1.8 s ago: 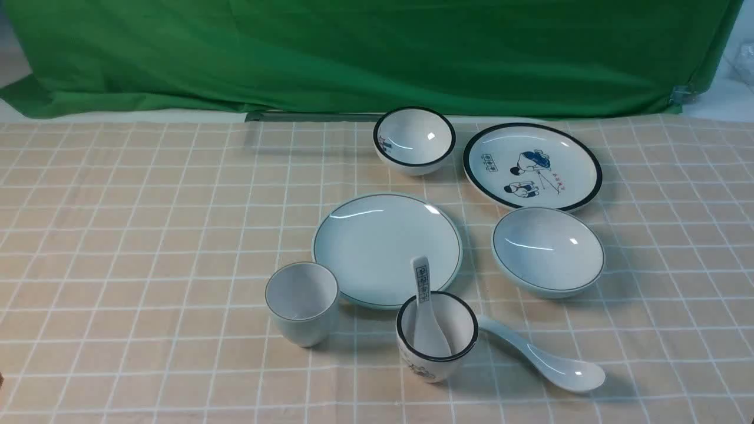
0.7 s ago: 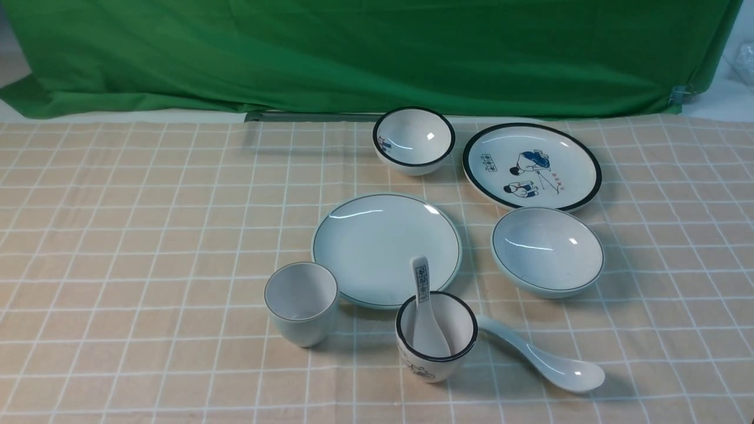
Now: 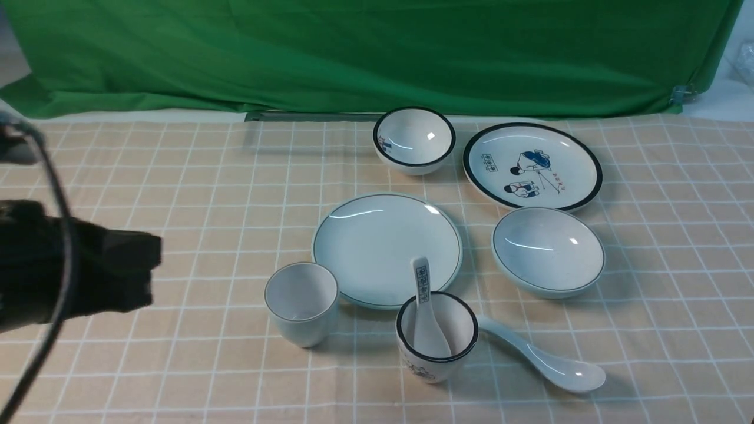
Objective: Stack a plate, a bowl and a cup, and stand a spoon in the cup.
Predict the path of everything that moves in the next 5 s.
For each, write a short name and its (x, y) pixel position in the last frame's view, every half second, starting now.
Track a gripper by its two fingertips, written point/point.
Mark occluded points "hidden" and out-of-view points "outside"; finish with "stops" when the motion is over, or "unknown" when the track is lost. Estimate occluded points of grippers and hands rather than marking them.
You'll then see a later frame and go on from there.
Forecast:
pale bowl with thin green rim: (548, 252) (548, 252) (548, 252) (548, 252) (554, 247) (488, 171) (424, 200) (402, 228) (396, 233) (391, 236) (390, 237)
robot's left gripper: (154, 246)/(155, 246) (246, 230)/(247, 230) (220, 214)/(221, 215) (168, 252)/(169, 253) (170, 273)/(171, 274) (164, 285)/(165, 286) (163, 285)/(164, 286) (163, 285)/(164, 286) (163, 288)/(164, 289) (254, 305)/(255, 305) (307, 281)/(328, 307)
robot's right gripper: outside outside (580, 296)/(599, 273) (519, 300)/(540, 270) (521, 289)/(528, 279) (463, 188)/(467, 182) (388, 237)/(392, 231) (373, 262)/(376, 256) (353, 237)/(373, 202) (498, 165)/(500, 162) (620, 291)/(623, 288)

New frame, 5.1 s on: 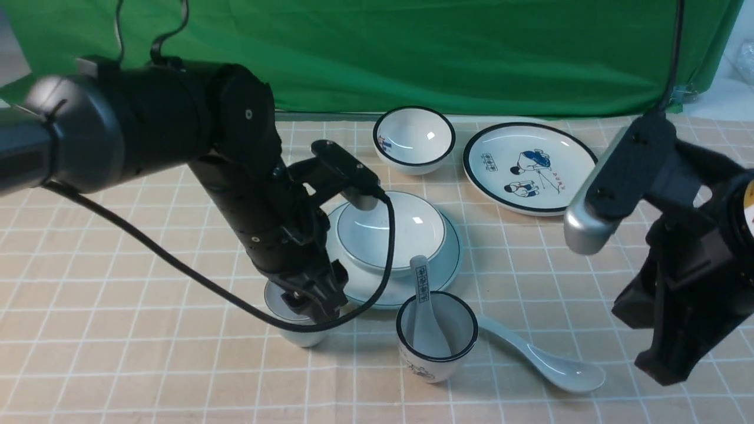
pale cup with thin green rim: (302, 304) (295, 302) (364, 171) (384, 209) (392, 219) stops
plain pale ceramic spoon: (544, 357) (544, 357) (544, 357) (544, 357) (544, 357) (544, 357) (549, 359) (544, 289) (452, 198) (385, 162) (381, 174)
robot's left gripper: (308, 288)/(330, 315) (315, 319)/(318, 322) (391, 196)/(393, 199) (402, 230)/(404, 233) (400, 226)/(421, 250) (348, 122)/(351, 124) (208, 185)/(208, 185) (205, 204)/(205, 204) (206, 195)/(206, 196) (204, 194)/(205, 195) (200, 203)/(201, 203)
robot's right gripper: (625, 310)/(628, 306) (617, 317)/(620, 311) (626, 324)/(631, 317) (631, 330)/(636, 322) (601, 328)/(628, 289) (518, 341)/(541, 312) (497, 356)/(517, 330) (516, 301)/(525, 292) (404, 89)/(419, 83) (362, 148)/(374, 143) (355, 163)/(385, 148)

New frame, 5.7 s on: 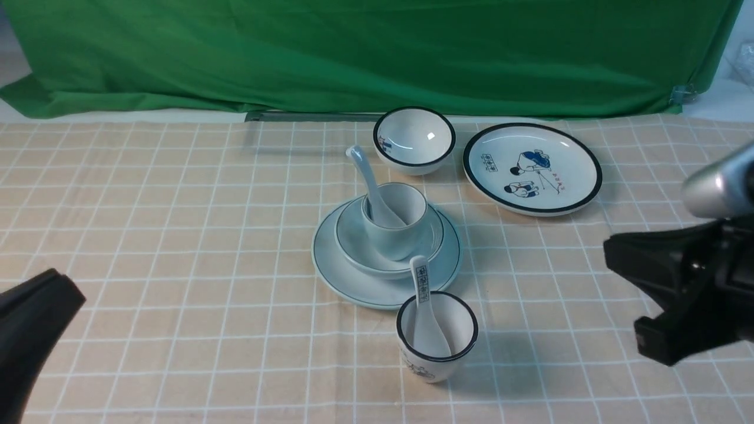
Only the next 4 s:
robot's left gripper: (67, 289)/(67, 289) (128, 358)/(128, 358) (136, 371)/(136, 371) (135, 372)/(135, 372) (136, 374)/(136, 374) (42, 325)/(42, 325) (19, 378)/(20, 378) stops
robot's right gripper: (620, 253)/(622, 252) (665, 274)/(668, 272) outside outside outside outside stops

